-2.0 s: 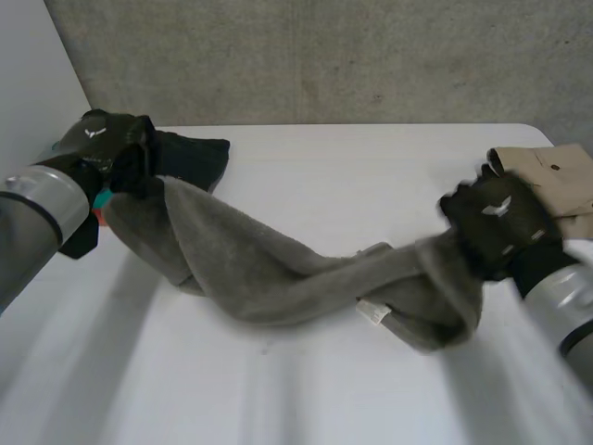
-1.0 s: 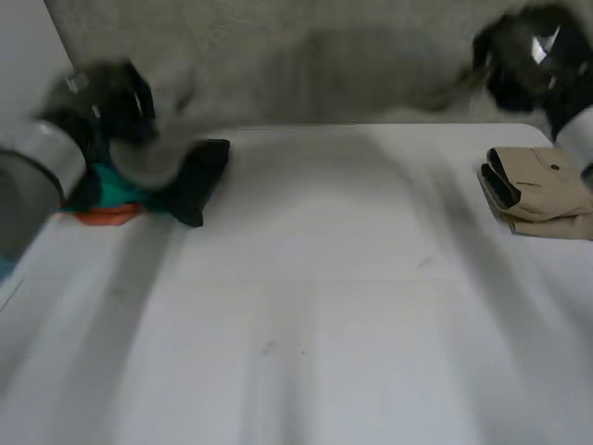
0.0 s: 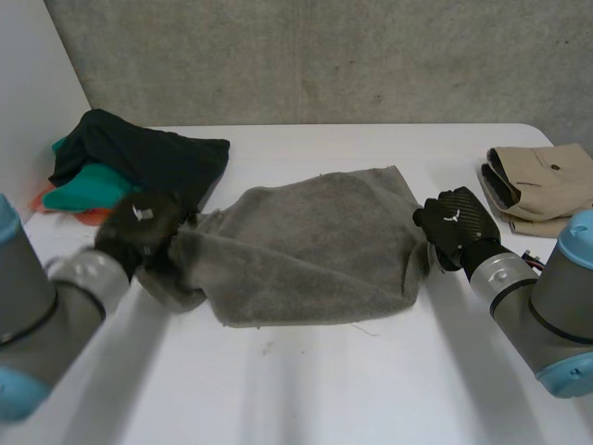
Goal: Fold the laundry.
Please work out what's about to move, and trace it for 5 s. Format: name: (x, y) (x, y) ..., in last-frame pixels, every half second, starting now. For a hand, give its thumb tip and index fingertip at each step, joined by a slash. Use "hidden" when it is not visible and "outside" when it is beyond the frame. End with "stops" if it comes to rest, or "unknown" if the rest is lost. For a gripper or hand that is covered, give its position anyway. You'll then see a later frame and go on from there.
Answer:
grey towel: (301, 250) (304, 248) (313, 216) (331, 263) (350, 132) (329, 180) (308, 232) (308, 237) (318, 254) (315, 255) (259, 191)
left robot hand: (176, 261)/(188, 230) (176, 289)/(187, 258) (154, 220)/(162, 197) (160, 252)/(168, 227) (158, 131)/(162, 101) (185, 218)/(189, 174) (169, 294)/(189, 244) (174, 298)/(183, 264) (173, 267)/(183, 240) (171, 225)/(182, 204) (168, 139)/(174, 122)
right robot hand: (433, 243)/(418, 221) (434, 247)/(419, 226) (506, 180)/(488, 154) (513, 210)/(498, 187) (540, 95)/(534, 71) (501, 176)/(491, 152) (483, 243)/(470, 221) (483, 243)/(470, 223) (486, 237)/(473, 214) (485, 230)/(470, 199) (464, 219)/(441, 153)

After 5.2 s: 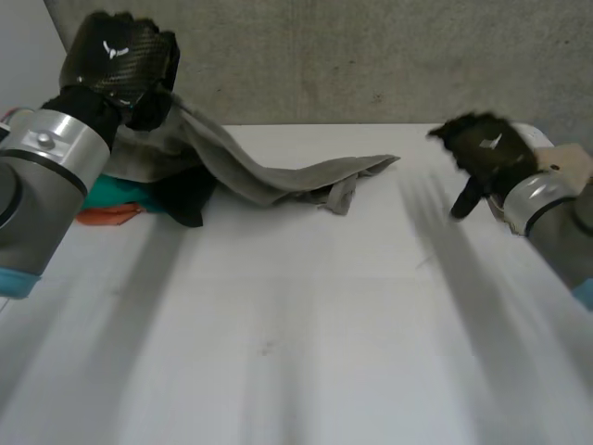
grey towel: (236, 165) (228, 188) (221, 211) (216, 213) (302, 184) (333, 206) (343, 241) (324, 246) (305, 242) (286, 227) (298, 201)
left robot hand: (167, 104)/(170, 89) (151, 61)/(154, 47) (135, 19)/(137, 5) (124, 36)/(122, 19) (166, 156)/(170, 134) (175, 197)/(178, 178) (172, 211)/(173, 197) (144, 229)/(147, 211) (126, 206)/(130, 188) (121, 152)/(125, 134) (127, 145)/(130, 122)
right robot hand: (456, 215)/(429, 134) (411, 198)/(382, 117) (367, 182)/(335, 100) (310, 184)/(288, 149) (420, 181)/(409, 152) (450, 197)/(438, 172) (451, 216)/(435, 197) (534, 206)/(514, 178) (484, 215)/(464, 173) (365, 221)/(351, 172) (406, 174)/(397, 148)

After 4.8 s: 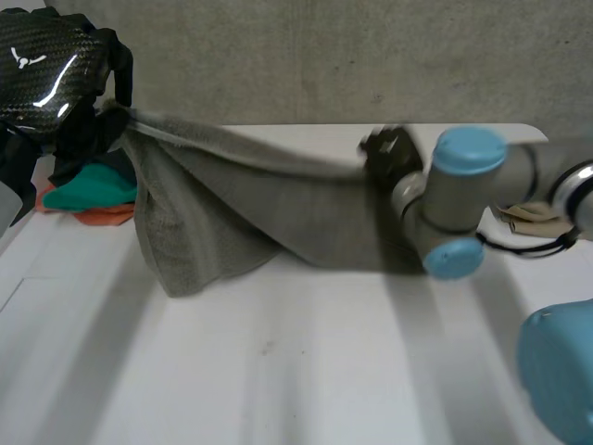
grey towel: (269, 204) (334, 196) (350, 205) (383, 219) (341, 129) (300, 228) (297, 265) (307, 210) (324, 218) (326, 226) (323, 224)
left robot hand: (123, 115)/(124, 100) (132, 183)/(138, 150) (197, 200)/(213, 127) (274, 230)/(289, 188) (218, 142)/(225, 114) (222, 286)/(237, 247) (201, 307)/(228, 260) (172, 188)/(181, 155) (154, 162)/(157, 142) (152, 179)/(155, 161) (154, 196)/(156, 179)
right robot hand: (373, 176)/(363, 150) (448, 172)/(440, 145) (425, 172)/(409, 144) (433, 124)/(416, 92) (437, 65)/(428, 32) (419, 194)/(405, 163) (423, 230)/(409, 200) (468, 162)/(451, 129) (478, 148)/(459, 124) (474, 184)/(459, 156) (470, 226)/(461, 191)

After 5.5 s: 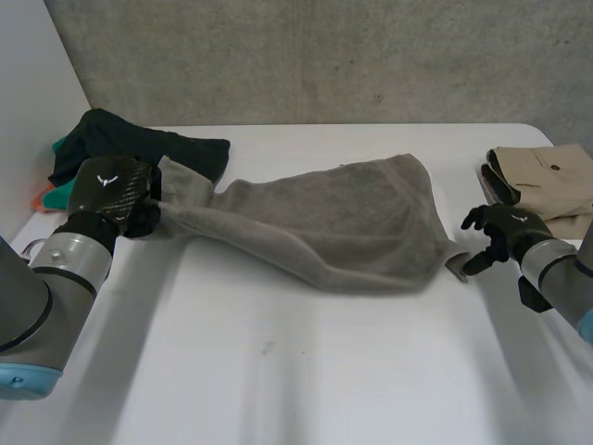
grey towel: (320, 222) (316, 226) (318, 254) (324, 320) (292, 283) (292, 286) (369, 289) (418, 293) (354, 298) (341, 299) (345, 296)
left robot hand: (156, 213)/(157, 197) (150, 213)/(149, 198) (143, 263)/(148, 244) (132, 382)/(153, 354) (130, 278)/(139, 247) (126, 271)/(132, 184) (133, 277)/(140, 185) (145, 280)/(153, 182) (179, 270)/(189, 165) (232, 287)/(256, 184) (231, 291)/(256, 187)
right robot hand: (466, 271)/(464, 227) (448, 277)/(444, 237) (463, 290)/(453, 258) (537, 323)/(510, 295) (447, 211)/(433, 188) (498, 254)/(464, 183) outside outside (330, 291)/(263, 196) (432, 301)/(399, 245) (453, 296)/(431, 249)

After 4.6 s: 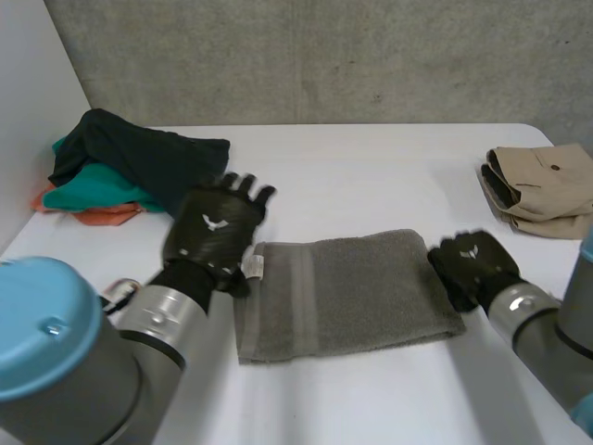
grey towel: (341, 299) (346, 295) (350, 292) (314, 301) (313, 307) (312, 307) (311, 303) (309, 297) (379, 184) (552, 138) (550, 164)
left robot hand: (244, 292)/(271, 190) (228, 291)/(252, 186) (212, 290)/(233, 183) (237, 271)/(262, 158) (260, 315)/(276, 218) (288, 333)/(330, 232) (317, 313)/(395, 194) (318, 309)/(393, 185) (309, 249)/(380, 115) (320, 227)/(384, 84) (289, 212)/(345, 80)
right robot hand: (458, 304)/(433, 257) (451, 293)/(431, 248) (445, 283)/(429, 238) (329, 285)/(312, 210) (352, 316)/(328, 229) (340, 338)/(321, 271) (323, 329)/(314, 274) (320, 315)/(312, 271) (396, 192)/(383, 150) (570, 144)/(574, 111) outside

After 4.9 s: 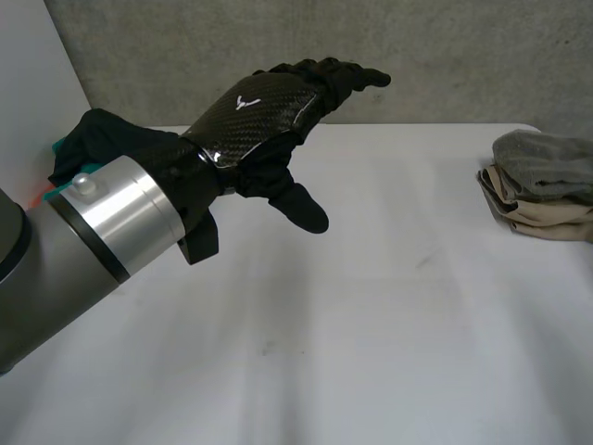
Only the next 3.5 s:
black garment: (146, 161) (146, 161) (142, 153) (148, 182) (141, 154) (130, 109) (435, 389) (412, 397)
left robot hand: (323, 227)/(388, 81) (150, 150)/(174, 77) (123, 120)/(129, 91) (267, 193)/(279, 128) (231, 145)/(242, 92) (141, 60)/(148, 37) (320, 378)/(395, 264) (266, 316)/(300, 204)
right robot hand: outside (423, 167)/(401, 69) (447, 226)/(424, 138) (481, 217)/(471, 126) (480, 225)/(469, 135) (470, 241)/(453, 156) (522, 201)/(526, 108) (474, 280)/(434, 197)

